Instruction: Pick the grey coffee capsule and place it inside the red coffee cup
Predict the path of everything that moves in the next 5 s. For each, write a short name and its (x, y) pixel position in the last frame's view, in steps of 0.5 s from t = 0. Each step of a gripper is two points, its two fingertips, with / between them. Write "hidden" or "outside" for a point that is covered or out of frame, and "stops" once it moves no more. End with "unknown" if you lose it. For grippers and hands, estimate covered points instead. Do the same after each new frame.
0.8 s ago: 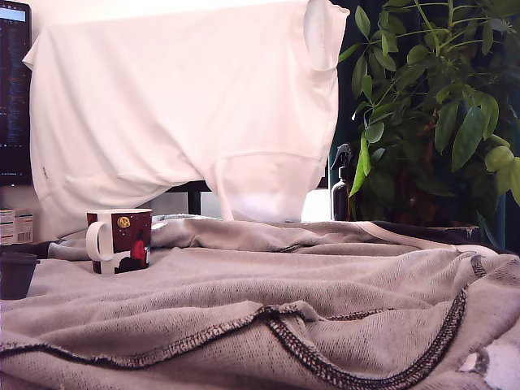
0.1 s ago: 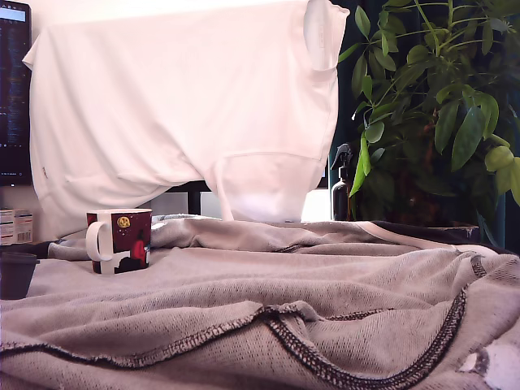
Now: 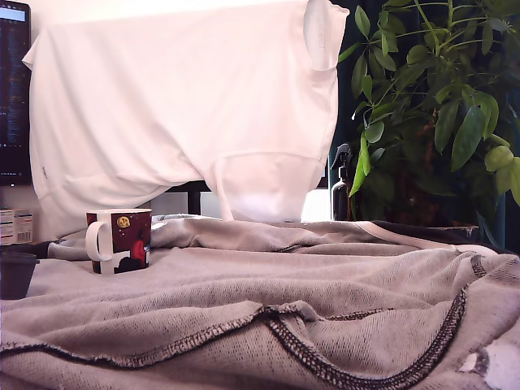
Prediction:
grey coffee capsule: (15, 275) (15, 275) (15, 275) (15, 275) (15, 275) (18, 271) (47, 210) (75, 149) (102, 136) (111, 181) hidden
gripper: outside outside outside outside/(16, 246) outside/(38, 277) outside/(51, 292) (29, 252)/(53, 251) (77, 141)/(98, 140) (105, 138)/(124, 137) (116, 179)/(135, 175) (114, 186)/(145, 178)

